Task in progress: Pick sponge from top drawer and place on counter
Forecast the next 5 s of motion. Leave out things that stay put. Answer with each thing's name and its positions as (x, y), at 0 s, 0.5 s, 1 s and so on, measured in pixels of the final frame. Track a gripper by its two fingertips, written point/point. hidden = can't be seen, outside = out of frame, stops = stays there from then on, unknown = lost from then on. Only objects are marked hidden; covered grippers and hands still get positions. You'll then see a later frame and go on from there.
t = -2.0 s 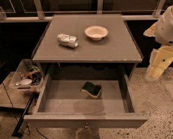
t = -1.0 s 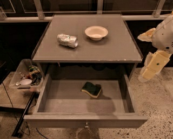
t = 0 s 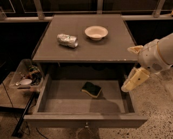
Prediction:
robot gripper: (123, 90)/(128, 49) (116, 92)/(124, 54) (114, 93)/(120, 57) (112, 98)/(117, 64) (109, 100)/(114, 69) (105, 101)/(110, 71) (102, 102)/(106, 73) (96, 104)/(103, 76) (93, 105)/(101, 79) (91, 104)/(102, 79) (91, 103)/(101, 80)

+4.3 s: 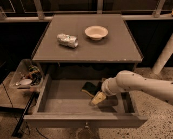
green and yellow sponge: (91, 90) (91, 90) (91, 89) (91, 89) (91, 89) (92, 89) (95, 90) (99, 88) (103, 83) (107, 73) (111, 63)
robot gripper: (92, 104)/(102, 79) (91, 104)/(101, 80) (91, 102)/(100, 82) (92, 99)/(98, 84) (92, 96)/(96, 86) (93, 97)/(97, 86) (96, 97)/(101, 87) (100, 97)/(105, 85) (105, 91)/(108, 79) (110, 82)/(112, 68) (115, 72)/(117, 57)

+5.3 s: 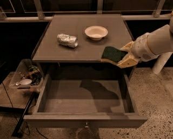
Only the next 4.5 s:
green and yellow sponge: (114, 56) (112, 54) (107, 47) (107, 40) (108, 39) (109, 40) (108, 44) (108, 45) (107, 45) (107, 47)
robot gripper: (118, 66)/(119, 50) (115, 64)/(118, 49) (110, 56)/(114, 43) (109, 48)/(113, 37) (110, 46)/(114, 37) (111, 47)/(115, 38) (111, 51)/(115, 42) (110, 52)/(114, 43) (109, 52)/(114, 43) (109, 54)/(113, 44)

